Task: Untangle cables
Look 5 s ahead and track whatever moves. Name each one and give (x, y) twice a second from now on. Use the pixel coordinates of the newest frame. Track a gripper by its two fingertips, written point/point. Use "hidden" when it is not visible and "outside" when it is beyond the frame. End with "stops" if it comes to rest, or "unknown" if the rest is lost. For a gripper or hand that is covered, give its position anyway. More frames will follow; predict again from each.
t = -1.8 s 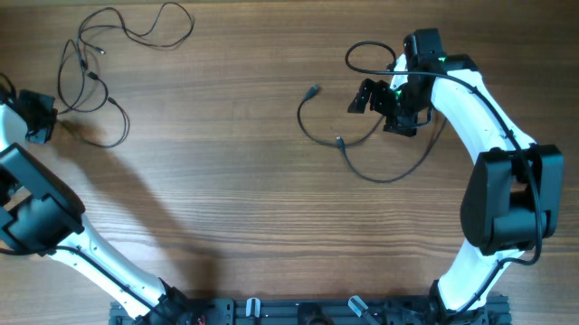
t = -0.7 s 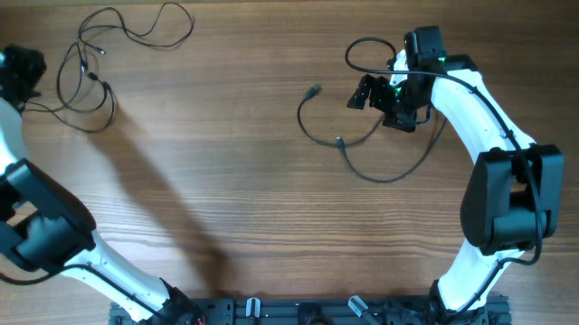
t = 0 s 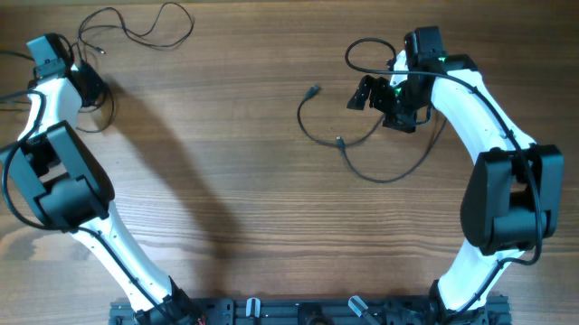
thin black coiled cable: (80, 97) (80, 102) (80, 106) (78, 110) (76, 112) (88, 120) (88, 125) (88, 124) stops
robot's left gripper: (90, 90)/(90, 90) (108, 99)/(108, 99) (91, 123)/(91, 123) (83, 80)/(84, 77) (76, 88)/(107, 71) (84, 91)/(84, 91) (48, 134)/(72, 101) (32, 119)/(55, 78) (73, 177)/(70, 135) (30, 140)/(30, 140) (55, 143)/(60, 131)
robot's right gripper: (350, 105)/(383, 122) (350, 107)/(384, 124) (350, 108)/(383, 125) (348, 107)/(381, 124) (339, 110)/(373, 125) stops

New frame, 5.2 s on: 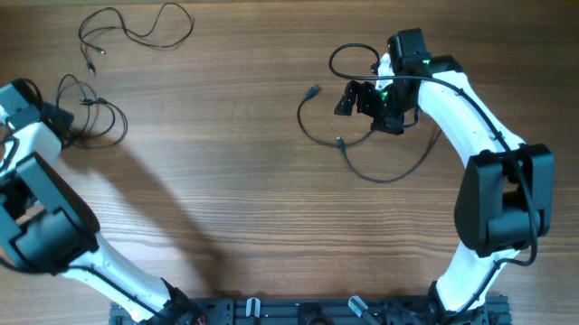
thicker black USB cable: (376, 135) (376, 135) (376, 135) (376, 135) (374, 135) (360, 135) (347, 134) (334, 133) (329, 133) stops
robot's left gripper: (47, 134)/(58, 116) (122, 80)/(151, 52) (230, 102)/(267, 89) (231, 102)/(269, 90) (231, 102)/(269, 90) (231, 102)/(269, 90) (231, 102)/(269, 90) (252, 98)/(284, 79) (270, 91)/(273, 46) (293, 95)/(296, 67) (297, 88)/(298, 78)
robot's right gripper: (337, 111)/(371, 126) (338, 118)/(373, 133) (426, 73)/(463, 97) (437, 85)/(476, 95) (434, 99)/(445, 102) (434, 73)/(434, 73) (342, 84)/(342, 84) (313, 109)/(313, 109) (303, 115)/(303, 114) (297, 114)/(297, 113) (297, 113)/(298, 113)

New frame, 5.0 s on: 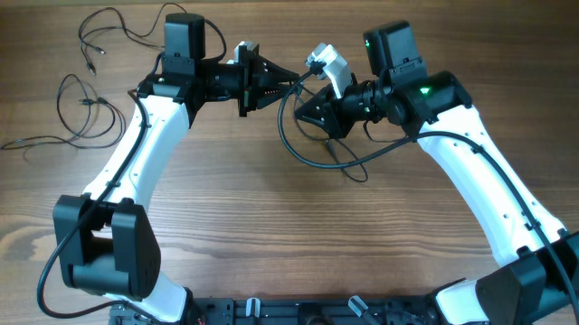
thicker black USB cable: (327, 133) (327, 133) (313, 117) (232, 110) (150, 136) (176, 139) (145, 138) (77, 181) (77, 200) (77, 204) (77, 198)
robot's left gripper: (297, 88)/(298, 78) (297, 83)/(297, 83) (281, 87)/(281, 87) (190, 63)/(190, 63) (113, 72)/(113, 72) (147, 94)/(147, 94) (82, 107)/(81, 107) outside outside outside outside
robot's right gripper: (297, 113)/(298, 113) (296, 115)/(299, 111) (332, 80)/(370, 73) (371, 73)/(410, 79) (370, 73)/(409, 79) (370, 72)/(409, 78) (372, 72)/(411, 78) (373, 71)/(412, 77) (369, 71)/(408, 79) stops

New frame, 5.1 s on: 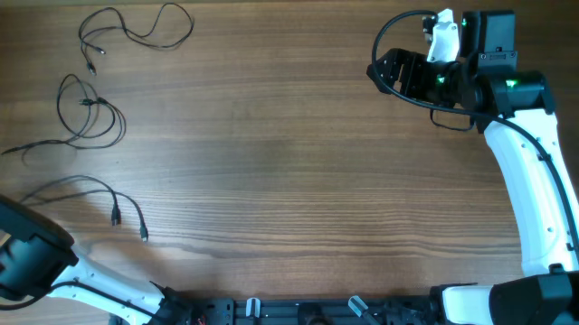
thicker black USB cable: (77, 198) (75, 198) (73, 198) (72, 197) (72, 194) (72, 194) (72, 195) (72, 195) (72, 186) stops

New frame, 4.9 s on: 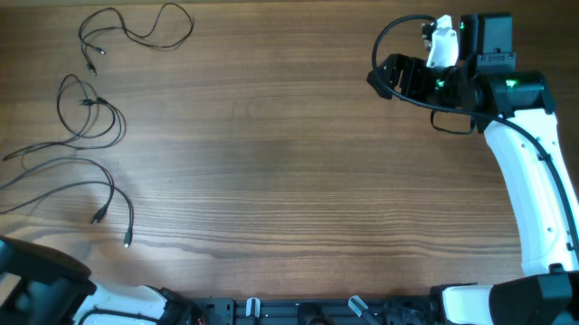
robot's left gripper: outside (69, 107)/(70, 104) (89, 145)/(89, 145) (99, 173)/(99, 173) (96, 185)/(96, 185) (108, 142)/(112, 129) (169, 126)/(204, 110) (155, 135)/(206, 119) stops
robot's right gripper: (370, 77)/(408, 88) (370, 89)/(408, 102) (370, 78)/(408, 91) (370, 78)/(408, 91) (370, 79)/(408, 90) (370, 79)/(408, 90) (384, 95)/(424, 106) (415, 161)/(464, 160) (408, 146)/(448, 168) (406, 160)/(452, 154) (404, 168)/(455, 155)

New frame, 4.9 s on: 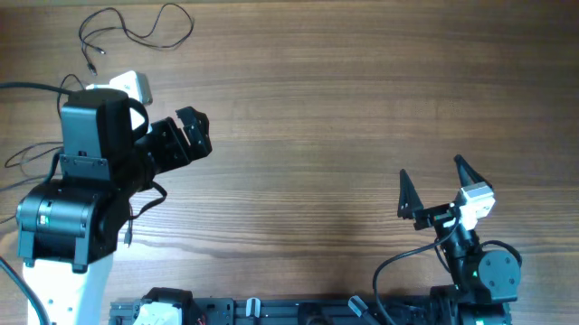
robot's left gripper: (155, 135)/(206, 119) (155, 135)/(206, 119) (155, 135)/(206, 119) (155, 135)/(206, 119) (154, 135)/(205, 119) (164, 157)/(210, 161) (171, 164)/(216, 173) (162, 171)/(206, 172) (137, 176)/(187, 170) (144, 173)/(194, 171) (144, 173)/(194, 171)

